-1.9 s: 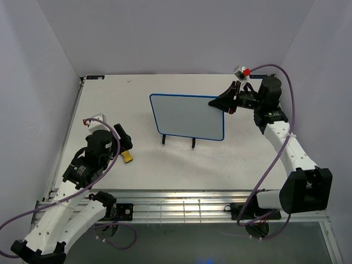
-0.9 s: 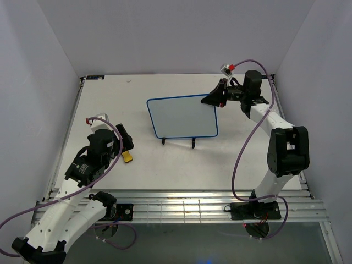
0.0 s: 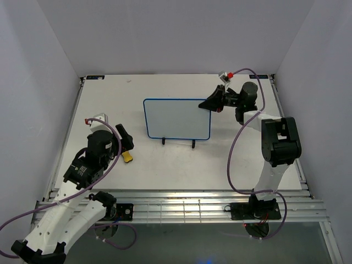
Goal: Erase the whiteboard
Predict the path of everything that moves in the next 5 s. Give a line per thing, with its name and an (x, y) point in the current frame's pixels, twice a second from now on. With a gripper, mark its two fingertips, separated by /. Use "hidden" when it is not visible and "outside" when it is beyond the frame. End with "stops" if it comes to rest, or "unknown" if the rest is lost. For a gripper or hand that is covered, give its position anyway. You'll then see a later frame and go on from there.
blue-framed whiteboard: (178, 119) (178, 120) (179, 122) (178, 125) (180, 127) (178, 123) (178, 121) (177, 119) stops
whiteboard stand with black feet: (179, 136) (179, 136) (179, 139) (178, 143) (178, 143) (178, 139) (178, 138) (178, 136) stops
robot's right gripper: (199, 104)/(199, 104) (200, 107)/(200, 107) (202, 112)/(202, 110) (204, 116)/(204, 115) (205, 114)/(205, 114) (200, 107)/(200, 107) (200, 105)/(200, 105) (199, 102)/(199, 102) (198, 99)/(198, 99) (198, 99)/(198, 99) (199, 105)/(199, 105)

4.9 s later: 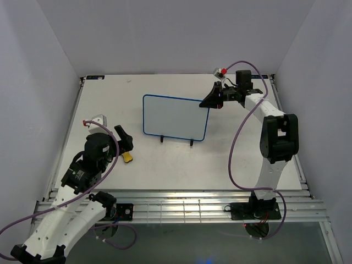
robot's left gripper: (113, 142)/(131, 137) (112, 142)/(131, 137) (112, 142)/(131, 137) (112, 142)/(131, 137) (112, 142)/(131, 137) (112, 142)/(131, 137) (113, 142)/(131, 137) (112, 142)/(130, 137) (113, 140)/(131, 135) (109, 138)/(128, 136) (102, 129)/(123, 129)
robot's right gripper: (199, 105)/(199, 105) (202, 105)/(202, 105) (203, 106)/(203, 106) (204, 106)/(204, 106) (205, 108)/(205, 106) (205, 112)/(207, 106) (204, 114)/(207, 106) (207, 114)/(215, 106) (222, 111)/(237, 107) (236, 127)/(254, 125) (239, 139)/(258, 137)

